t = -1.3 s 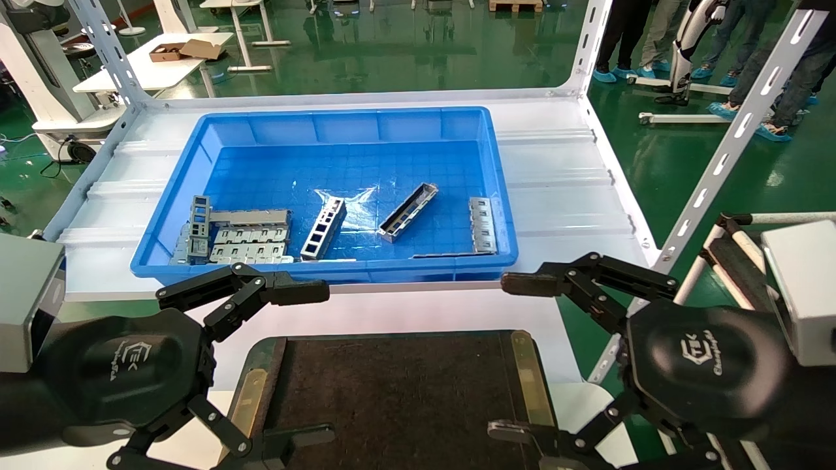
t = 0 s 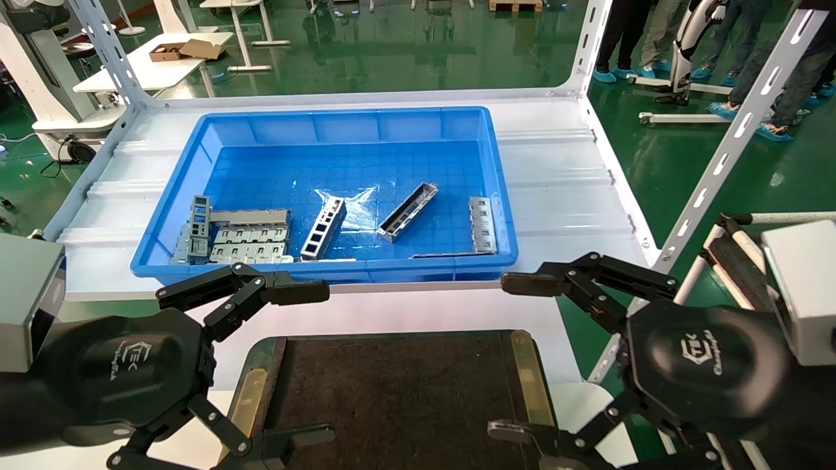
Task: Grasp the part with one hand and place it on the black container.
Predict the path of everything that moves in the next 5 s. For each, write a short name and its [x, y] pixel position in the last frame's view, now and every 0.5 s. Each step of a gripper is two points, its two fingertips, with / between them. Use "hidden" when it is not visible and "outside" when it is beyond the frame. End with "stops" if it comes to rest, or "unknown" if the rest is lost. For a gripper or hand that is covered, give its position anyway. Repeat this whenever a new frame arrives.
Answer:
metal channel bracket: [408, 210] [408, 210] [408, 210] [408, 210] [408, 210] [408, 210] [409, 210] [409, 200] [410, 188] [432, 252] [454, 316]
robot's left gripper: [320, 409]/[317, 299] [350, 363]/[338, 272] [402, 263]/[378, 203] [436, 201]/[405, 162] [434, 202]/[400, 172] [425, 215]/[393, 187] [417, 217]/[391, 195] [410, 210]/[397, 200] [410, 178]/[401, 171] [458, 173]/[449, 165] [473, 275]/[467, 263]
robot's right gripper: [544, 417]/[545, 302] [544, 417]/[545, 302] [544, 417]/[545, 302] [544, 417]/[545, 302] [544, 417]/[545, 302] [543, 415]/[544, 303] [534, 401]/[536, 312] [524, 375]/[526, 330] [521, 357]/[522, 346] stops

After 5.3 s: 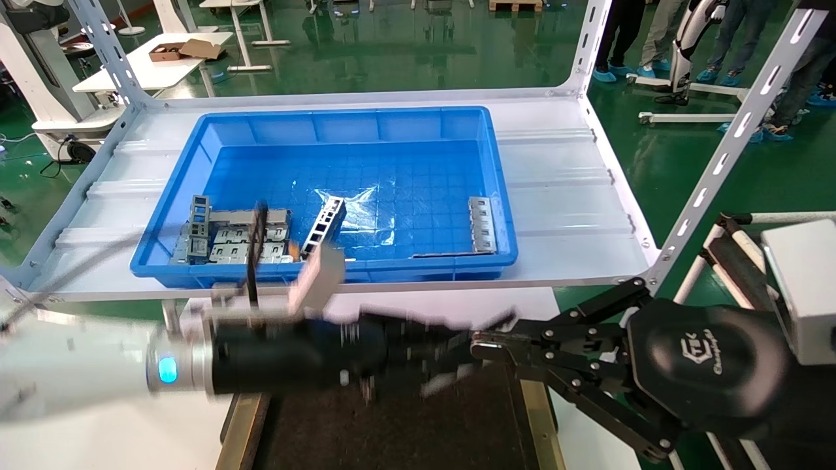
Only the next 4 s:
metal channel bracket: [468, 354] [444, 375] [420, 396] [408, 401] [403, 396] [399, 390] stops
robot's left gripper: [460, 357]/[454, 345] [437, 427]/[429, 420] [415, 408]/[406, 406] [400, 386]/[392, 388] [395, 381]/[387, 383] [395, 382]/[385, 385] [406, 379]/[387, 384] [423, 395]/[392, 389] [410, 429]/[379, 403]
robot's right gripper: [521, 354]/[521, 349] [521, 354]/[521, 349] [521, 354]/[521, 349] [521, 354]/[521, 349] [521, 354]/[521, 349] [521, 357]/[522, 346] [524, 375]/[526, 331] [535, 402]/[537, 311] [543, 415]/[544, 303]

